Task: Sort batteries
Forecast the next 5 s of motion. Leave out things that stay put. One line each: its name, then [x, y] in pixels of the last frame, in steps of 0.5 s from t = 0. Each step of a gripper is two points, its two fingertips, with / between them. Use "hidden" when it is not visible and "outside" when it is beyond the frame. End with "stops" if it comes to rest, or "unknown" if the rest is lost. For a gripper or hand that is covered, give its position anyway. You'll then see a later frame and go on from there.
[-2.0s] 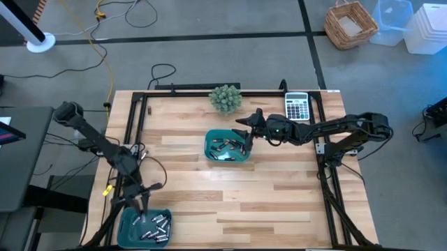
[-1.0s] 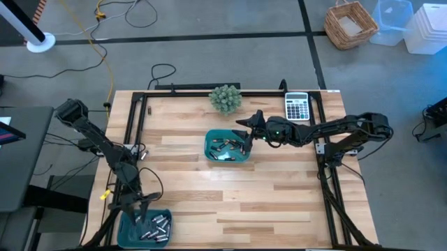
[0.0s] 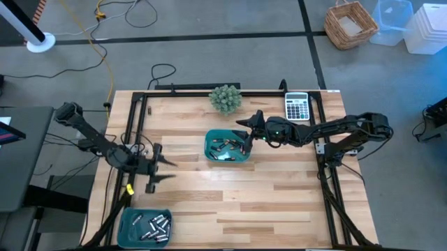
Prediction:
robot's left gripper: [177, 168]/[176, 177] [177, 145]/[179, 153] [176, 147]/[179, 154] [158, 150]/[163, 155] [149, 149]/[154, 153] [145, 149]/[151, 154] [145, 150]/[150, 155] [143, 153]/[148, 158] [146, 156]/[147, 158] [154, 152]/[155, 154] [161, 149]/[162, 150]
robot's right gripper: [232, 131]/[236, 122] [233, 128]/[237, 118] [237, 125]/[241, 116] stops

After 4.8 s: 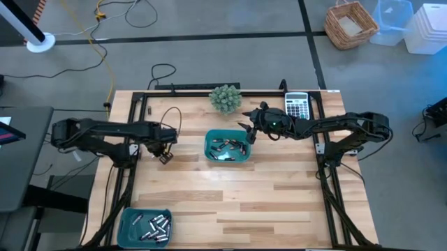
silver battery: [154, 155] hidden hidden [169, 185] [156, 206] [154, 214] [155, 219] stops
robot's left gripper: [157, 151]/[159, 152] [172, 148]/[173, 149] [181, 163]/[181, 165] [176, 187]/[175, 189] [159, 207]/[157, 208] [143, 228]/[141, 229] [153, 233]/[148, 236] [167, 219]/[162, 224] [176, 182]/[176, 189] [170, 149]/[172, 155] [159, 130]/[162, 135]
robot's right gripper: [238, 123]/[242, 114] [238, 123]/[242, 114] [238, 123]/[242, 114] [238, 123]/[242, 114] [238, 123]/[242, 114] [237, 122]/[242, 113] [236, 121]/[242, 112] [235, 122]/[240, 113] [227, 122]/[231, 112] [196, 132]/[197, 121] [170, 145]/[170, 134]

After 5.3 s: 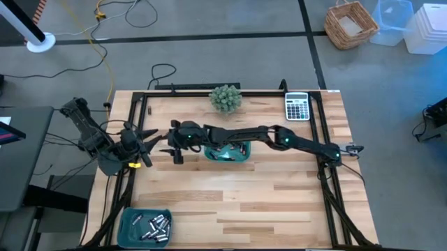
robot's left gripper: [159, 131]/[162, 136] [160, 132]/[163, 138] [160, 134]/[162, 140] [168, 139]/[171, 144] [163, 124]/[168, 127] [156, 114]/[161, 116] [146, 113]/[152, 114] [148, 112]/[154, 113] [150, 110]/[155, 111] [154, 109]/[159, 110] [154, 101]/[159, 103]
robot's right gripper: [160, 150]/[160, 139] [158, 149]/[159, 138] [169, 135]/[170, 126] [216, 120]/[218, 112] [247, 118]/[251, 111] stops

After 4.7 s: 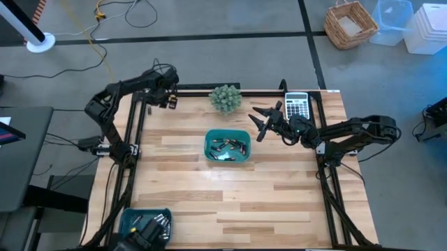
robot's left gripper: [153, 106]/[159, 108] [162, 100]/[167, 101] [151, 113]/[157, 113] [152, 121]/[158, 120] [151, 119]/[157, 118] [150, 120]/[156, 118] [149, 120]/[155, 118] [146, 118]/[154, 115] stops

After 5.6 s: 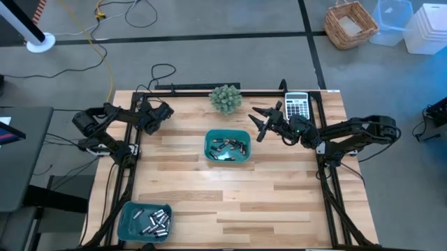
robot's left gripper: [147, 116]/[153, 114] [148, 117]/[152, 115] [149, 117]/[151, 116] [149, 117]/[151, 117] [152, 117]/[154, 117] [155, 120]/[157, 119] [161, 122]/[163, 122] [163, 122]/[165, 122] [167, 123]/[168, 123] [171, 125]/[173, 126] [183, 124]/[184, 125]

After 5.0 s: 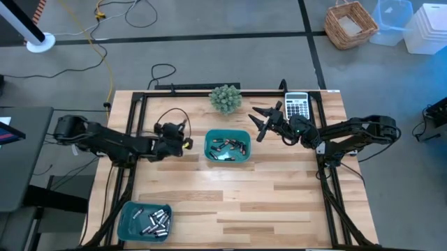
robot's left gripper: [183, 124]/[184, 125] [203, 136]/[204, 138] [213, 143]/[213, 145] [218, 143]/[219, 150] [203, 139]/[206, 147] [176, 141]/[180, 148] [149, 147]/[152, 155] [144, 147]/[145, 159] [143, 149]/[143, 162] [139, 151]/[139, 163] [137, 150]/[137, 162]

